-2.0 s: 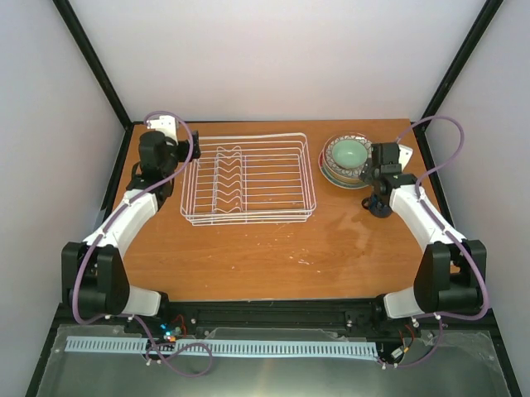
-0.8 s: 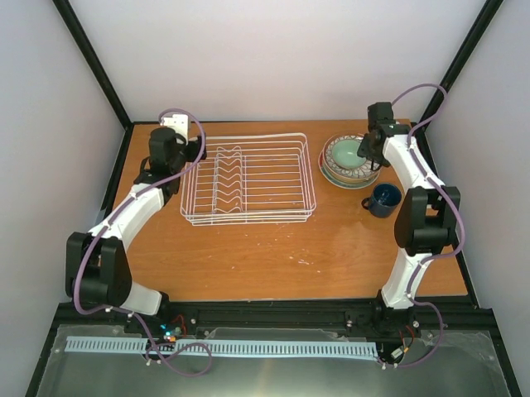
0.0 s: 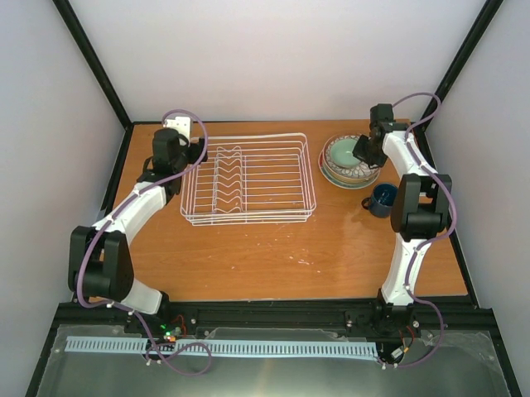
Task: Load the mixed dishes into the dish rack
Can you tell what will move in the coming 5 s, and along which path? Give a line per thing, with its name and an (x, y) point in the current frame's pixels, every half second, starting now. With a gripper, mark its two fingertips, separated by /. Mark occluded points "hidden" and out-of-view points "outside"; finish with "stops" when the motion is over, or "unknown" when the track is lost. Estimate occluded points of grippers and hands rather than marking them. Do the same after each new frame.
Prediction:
pale green bowl: (347, 153) (343, 157) (334, 140) (310, 147) (279, 153) (274, 151) (271, 149) (261, 146) (268, 145) (267, 149) (266, 152)
robot's left gripper: (179, 136)/(205, 138) (189, 136)/(214, 139) (219, 131)/(237, 137) (241, 148)/(247, 154) (260, 155)/(261, 162) (261, 155)/(263, 162) (258, 153)/(264, 161) (258, 157)/(264, 163) (252, 151)/(259, 163) (260, 156)/(261, 167) (249, 147)/(251, 160)
robot's right gripper: (362, 160)/(364, 160) (358, 163)/(360, 164) (344, 146)/(344, 147) (313, 157)/(313, 158) (283, 164)/(283, 165) (279, 161)/(278, 162) (277, 160)/(277, 161) (265, 157)/(265, 158) (274, 154)/(273, 155) (272, 157)/(271, 158) (271, 162)/(271, 162)

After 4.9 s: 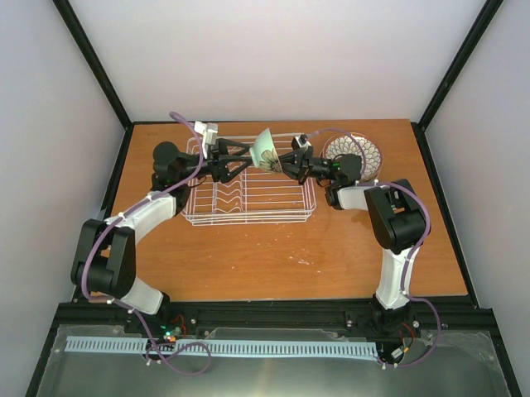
pale green bowl: (266, 152) (265, 152) (263, 151) (263, 153) (265, 154) (268, 153) (272, 153) (280, 158) (274, 160) (268, 156) (272, 162)
robot's left gripper: (249, 146)/(251, 159) (251, 150)/(252, 161) (251, 151)/(252, 159) (251, 152)/(252, 159) (249, 154)/(252, 160) (247, 152)/(253, 158) (256, 152)/(262, 157) (255, 150)/(266, 155) (261, 160)/(274, 166) (258, 148)/(271, 155) (260, 154)/(273, 162)
robot's right gripper: (272, 161)/(271, 162) (270, 162)/(269, 163) (269, 161)/(268, 162) (267, 163)/(266, 165) (267, 162)/(266, 166) (281, 157)/(279, 163) (294, 155)/(291, 161) (323, 144)/(325, 146) (337, 160)/(342, 162) stops

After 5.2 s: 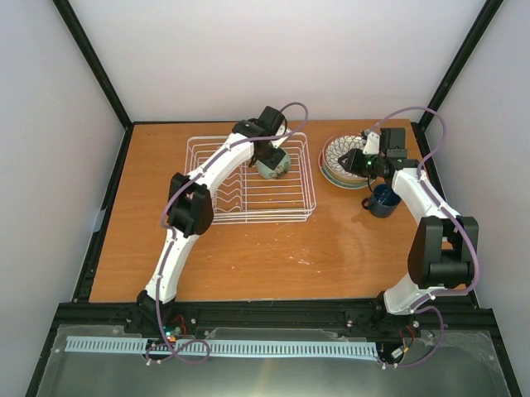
pale green bowl: (273, 164) (274, 179) (272, 176) (269, 173) (270, 169) stops
robot's left gripper: (265, 154)/(278, 163) (266, 167)/(279, 178) (264, 168)/(276, 178) (265, 159)/(277, 170) (265, 156)/(277, 167) (257, 158)/(278, 176) (249, 133)/(275, 150) (235, 124)/(264, 135) (245, 138)/(271, 150) stops
robot's right gripper: (340, 160)/(345, 162) (339, 160)/(344, 163) (338, 160)/(343, 162) (338, 161)/(343, 163) (338, 161)/(343, 163) (337, 161)/(343, 163) (350, 159)/(357, 161) (382, 180)/(388, 184) (395, 193)/(401, 198) (402, 190)/(409, 195) (401, 197)/(408, 202)

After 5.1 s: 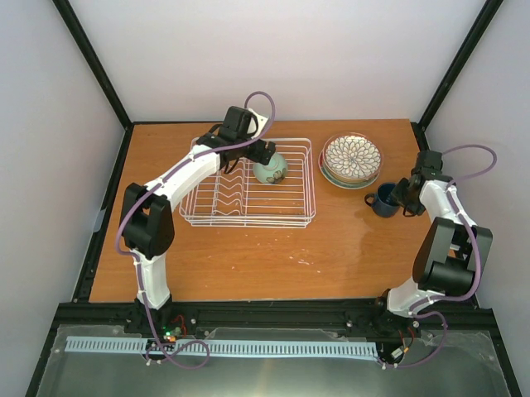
dark blue mug: (386, 200) (387, 194) (371, 174) (346, 155) (318, 147) (302, 143) (304, 140) (306, 137) (304, 137) stops
robot's left gripper: (249, 140)/(274, 151) (251, 141)/(275, 152) (277, 148)/(290, 154) (292, 163)/(297, 163) (293, 157)/(294, 157) (291, 162)/(292, 161) (278, 151)/(282, 152) (278, 157)/(284, 157) (283, 153)/(286, 153) (286, 154)/(287, 154) (289, 152)/(289, 152)
robot's right gripper: (400, 200)/(406, 204) (400, 205)/(401, 206) (396, 168)/(397, 169) (360, 151)/(361, 151) (325, 146)/(325, 145) (313, 137)/(314, 137) (321, 131)/(322, 130) (322, 131)/(322, 130) (320, 132)/(321, 132) stops

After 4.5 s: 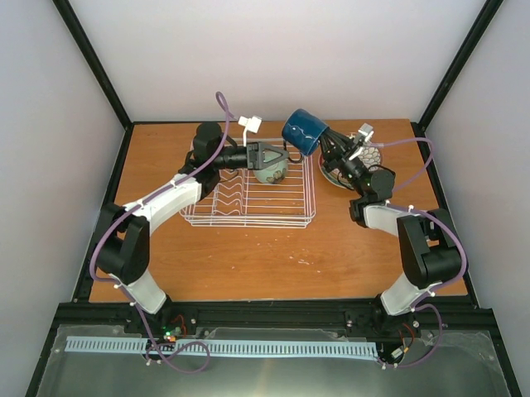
dark blue mug: (304, 133) (303, 134) (301, 134) (296, 137) (288, 143) (284, 164) (277, 183) (280, 192) (285, 193) (286, 194) (287, 198)
robot's left gripper: (286, 154)/(287, 154) (289, 152)/(289, 152) (288, 152)/(288, 151) (280, 153)/(282, 153) (273, 155)/(275, 155) (267, 169)/(270, 170) (258, 196)/(261, 198) (264, 202)/(267, 204) (270, 202)/(273, 203) (272, 203)/(275, 205) (269, 210)/(277, 214)
robot's right gripper: (319, 128)/(320, 128) (317, 130)/(317, 130) (315, 129)/(316, 128) (311, 131)/(314, 129) (311, 138)/(315, 136) (327, 140)/(332, 139) (340, 141)/(345, 140) stops

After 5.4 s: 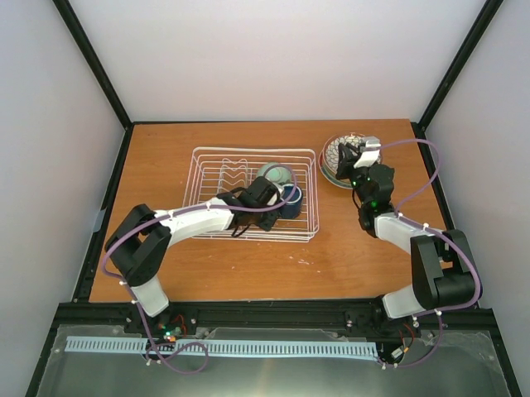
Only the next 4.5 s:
robot's left gripper: (265, 212)/(276, 218) (259, 179)/(279, 188) (243, 158)/(261, 163) (238, 149)/(256, 153) (240, 149)/(257, 154) stops
robot's right gripper: (341, 144)/(346, 144) (358, 141)/(365, 142) (384, 146)/(391, 151) (376, 158)/(383, 163) (376, 159)/(382, 164) (387, 167)/(394, 172) (384, 169)/(391, 175) (381, 168)/(388, 173) (377, 164)/(383, 169) (376, 164)/(377, 165)

